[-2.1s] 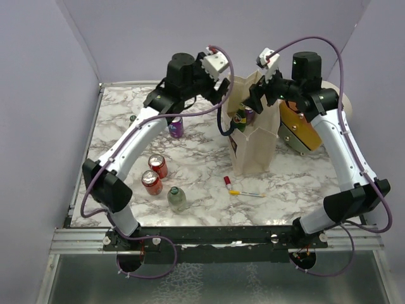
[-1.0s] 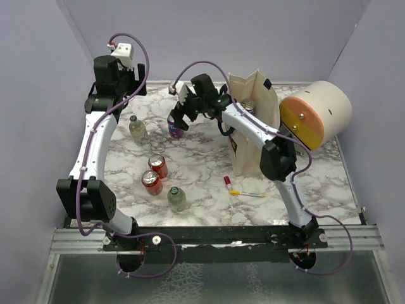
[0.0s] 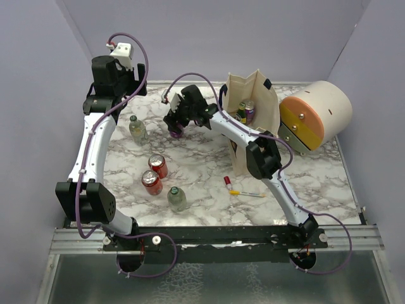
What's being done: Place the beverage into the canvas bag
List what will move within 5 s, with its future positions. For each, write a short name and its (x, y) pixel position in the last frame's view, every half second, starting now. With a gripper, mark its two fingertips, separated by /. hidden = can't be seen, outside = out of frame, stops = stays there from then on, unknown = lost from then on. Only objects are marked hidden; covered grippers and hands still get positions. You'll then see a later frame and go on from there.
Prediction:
purple soda can: (175, 125) (176, 123) (183, 110) (216, 90) (259, 95) (261, 104) (257, 115) (254, 123) (253, 126) stops
robot's left gripper: (124, 79)/(145, 81) (127, 76)/(148, 79) (130, 74)/(151, 76) (168, 76)/(186, 82) (207, 82)/(221, 92) (225, 96)/(236, 101) (228, 99)/(232, 102) (230, 101)/(231, 102) stops
robot's right gripper: (168, 130)/(175, 115) (168, 129)/(174, 117) (171, 110)/(177, 95) (212, 86)/(223, 68) (255, 91)/(268, 79) (253, 100)/(265, 89) (248, 114)/(258, 104) (246, 125)/(254, 115) (246, 124)/(254, 114) (246, 124)/(254, 113) (245, 127)/(252, 117)

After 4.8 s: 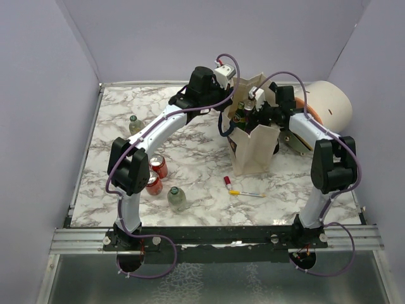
robot's right gripper: (245, 126)/(253, 116) (244, 128)/(252, 117) (246, 131)/(252, 120) (246, 133)/(253, 119) (245, 128)/(254, 114) (244, 119)/(255, 104) (248, 104)/(262, 88) (262, 109)/(275, 87) (258, 131)/(264, 115) (257, 133)/(258, 129) (259, 142)/(260, 141)

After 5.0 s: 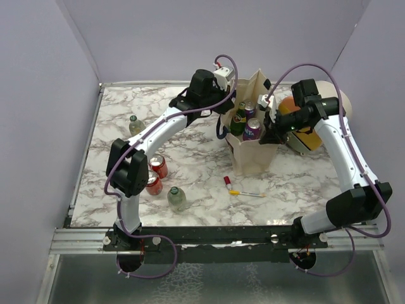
red soda can: (158, 166) (158, 166) (158, 166) (158, 166) (158, 166) (158, 166) (158, 166) (158, 166) (158, 166) (157, 164) (158, 157)
robot's left gripper: (233, 105)/(234, 106) (234, 111)/(234, 111) (232, 112)/(233, 113) (230, 110)/(235, 113) (207, 103)/(218, 114) (166, 119)/(181, 129) (132, 114)/(150, 117) (102, 93)/(122, 91) (101, 93)/(121, 89) (102, 89)/(121, 86) (107, 87)/(126, 84)
robot's right gripper: (259, 142)/(260, 141) (262, 150)/(262, 149) (261, 154)/(262, 150) (256, 143)/(260, 131) (251, 125)/(261, 109) (238, 119)/(249, 102) (188, 144)/(190, 122) (167, 165)/(164, 145) (159, 174)/(154, 154) (153, 170)/(150, 155) (151, 164)/(150, 149)

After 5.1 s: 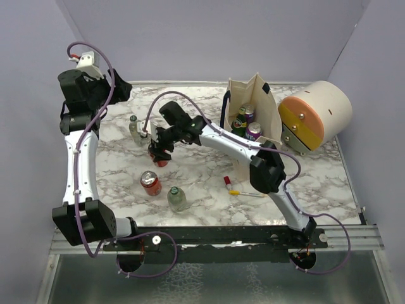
red soda can: (158, 155) (184, 110) (217, 91) (262, 87) (261, 107) (259, 110) (259, 109) (258, 109) (257, 110) stops
robot's left gripper: (112, 86)/(131, 84) (125, 80)/(143, 79) (158, 83)/(175, 87) (191, 85)/(206, 92) (218, 98)/(227, 110) (246, 125)/(249, 143) (255, 132)/(260, 150) (258, 135)/(263, 147) (259, 140)/(261, 145) (260, 144)/(261, 146) (260, 147)/(260, 148)
robot's right gripper: (153, 160)/(152, 145) (179, 116)/(182, 96) (210, 95)/(218, 75) (253, 86)/(268, 68) (253, 102)/(266, 90) (251, 104)/(262, 95) (249, 104)/(260, 94) (250, 103)/(261, 92) (250, 106)/(261, 96) (249, 107)/(260, 97) (248, 111)/(257, 100)

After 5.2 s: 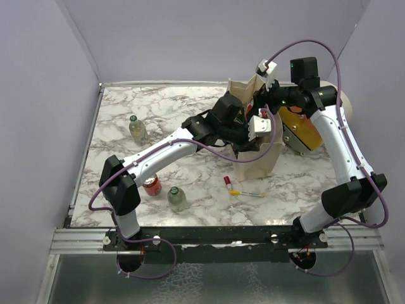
red soda can: (254, 113) (253, 115) (252, 117) (252, 116) (252, 116) (252, 116) (250, 118) (248, 123) (246, 129) (244, 134) (243, 136)
robot's left gripper: (260, 149)/(260, 150) (257, 153)/(257, 154) (257, 155)/(257, 156) (260, 151)/(259, 152) (258, 150)/(258, 151) (256, 152)/(256, 153) (256, 154)/(256, 154) (255, 157)/(255, 157) stops
robot's right gripper: (247, 114)/(256, 102) (245, 115)/(253, 104) (246, 115)/(255, 104) (249, 109)/(258, 97) (247, 118)/(256, 107) (245, 112)/(254, 101) (243, 114)/(251, 102) (242, 124)/(246, 109) (240, 136)/(241, 120) (239, 140)/(240, 125) (238, 144)/(238, 130)

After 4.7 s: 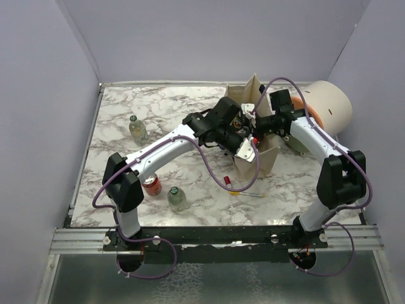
robot's right gripper: (238, 143)/(239, 129) (238, 144)/(238, 130) (240, 145)/(238, 131) (241, 149)/(239, 135) (241, 149)/(239, 135) (242, 148)/(240, 135) (241, 143)/(239, 126) (238, 138)/(237, 121) (241, 125)/(243, 109) (245, 114)/(249, 99) (253, 110)/(258, 94)

